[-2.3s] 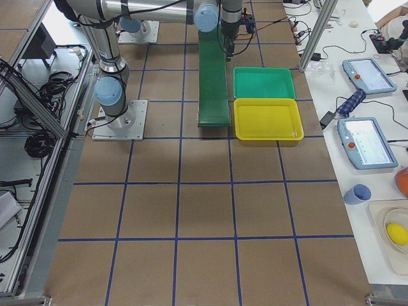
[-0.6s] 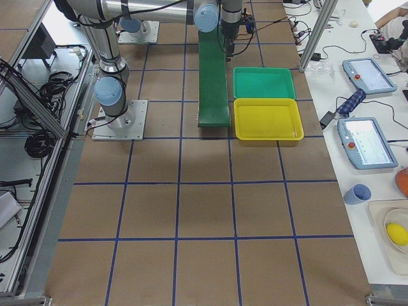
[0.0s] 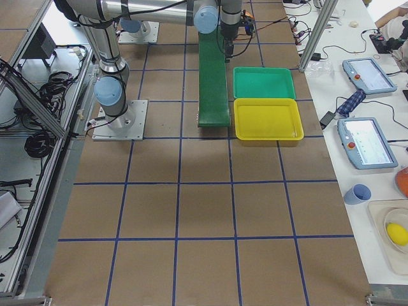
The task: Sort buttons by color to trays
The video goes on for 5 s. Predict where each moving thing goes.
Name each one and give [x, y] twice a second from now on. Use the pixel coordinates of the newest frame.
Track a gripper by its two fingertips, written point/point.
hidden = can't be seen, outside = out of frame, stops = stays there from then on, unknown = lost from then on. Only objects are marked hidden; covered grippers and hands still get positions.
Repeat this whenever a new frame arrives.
robot's left gripper: outside outside outside outside/[241, 5] [247, 5]/[252, 12] [248, 10]/[253, 17] stops

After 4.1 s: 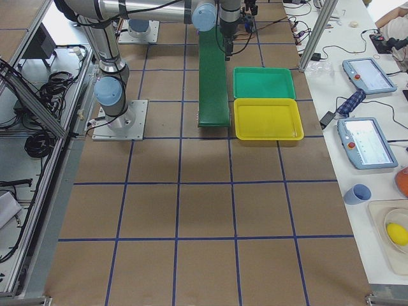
robot's left gripper: [248, 12]/[253, 19] [247, 12]/[252, 19] [247, 12]/[252, 19] [246, 12]/[251, 19] [246, 14]/[250, 21] [247, 9]/[251, 16] [235, 12]/[236, 19] [219, 17]/[219, 24] [214, 21]/[213, 28] [212, 23]/[212, 30] [213, 19]/[213, 26]

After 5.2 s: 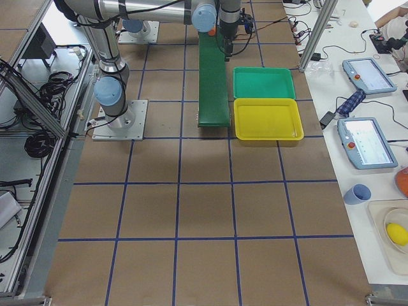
orange cylinder with white print: [212, 29] [212, 31] [212, 32] [212, 34] [212, 36] [212, 37] [212, 39] [212, 40] [212, 42] [212, 43] [212, 45]
robot's left gripper: [217, 11]/[217, 19] outside/[232, 7] [235, 10]/[240, 16] [233, 16]/[239, 23] [233, 17]/[238, 24] [232, 18]/[237, 25] [232, 20]/[237, 27] [232, 14]/[236, 21] [224, 10]/[226, 17] [215, 18]/[214, 26] [213, 22]/[212, 30]

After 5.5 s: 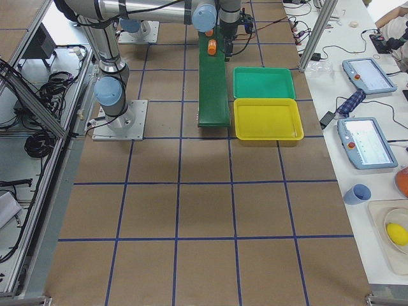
orange cylinder with white print: [212, 47] [212, 49] [212, 51] [212, 53] [212, 54] [212, 56] [212, 58] [212, 60] [212, 62] [212, 64] [212, 66]
plain orange cylinder: [210, 29] [211, 31] [213, 33] [213, 35] [212, 36] [212, 38] [212, 39] [212, 41] [213, 42] [213, 44] [213, 46]
robot's left gripper: [214, 20]/[213, 29] [219, 13]/[218, 21] [226, 9]/[223, 16] [229, 14]/[225, 21] [227, 19]/[224, 24] [225, 22]/[222, 27] [224, 25]/[222, 29] [227, 21]/[225, 24] [226, 13]/[226, 16] [222, 18]/[222, 22] [216, 24]/[215, 28]

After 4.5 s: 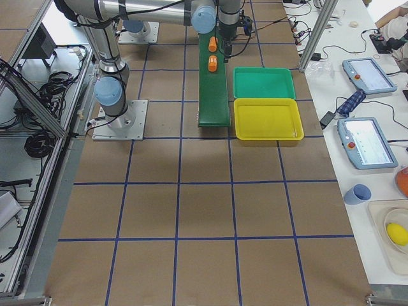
orange cylinder with white print: [212, 64] [212, 66] [212, 68] [212, 70] [212, 72] [212, 74] [212, 76] [212, 78] [212, 80] [212, 82] [212, 84]
plain orange cylinder: [213, 44] [213, 46] [213, 48] [212, 50] [212, 51] [212, 53] [212, 55] [212, 57] [212, 59] [212, 60] [212, 63]
robot's left gripper: [221, 19]/[221, 23] [216, 25]/[215, 28] [214, 25]/[213, 29] [219, 14]/[218, 22] [225, 2]/[226, 10] [228, 7]/[230, 14] [228, 13]/[231, 20] [227, 18]/[230, 24] [228, 20]/[230, 23] [228, 15]/[229, 18] [221, 19]/[220, 23]

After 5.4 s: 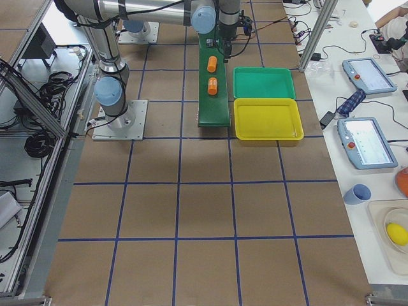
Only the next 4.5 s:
orange cylinder with white print: [212, 86] [213, 88] [213, 91] [213, 94] [213, 96] [213, 99] [213, 101] [213, 104] [213, 107] [213, 109]
plain orange cylinder: [212, 64] [212, 66] [212, 68] [212, 71] [212, 73] [212, 75] [212, 77] [212, 80] [212, 82] [213, 84]
green push button: [212, 43] [212, 45] [212, 47] [213, 49] [213, 51] [213, 53] [213, 55] [213, 57] [213, 59] [213, 61]
robot's left gripper: [218, 23]/[216, 26] [215, 26]/[213, 29] [216, 22]/[212, 28] [225, 5]/[223, 12] outside/[235, 6] [239, 3]/[240, 10] [238, 7]/[239, 14] [238, 12]/[238, 16] [236, 10]/[236, 12] [227, 9]/[227, 12]

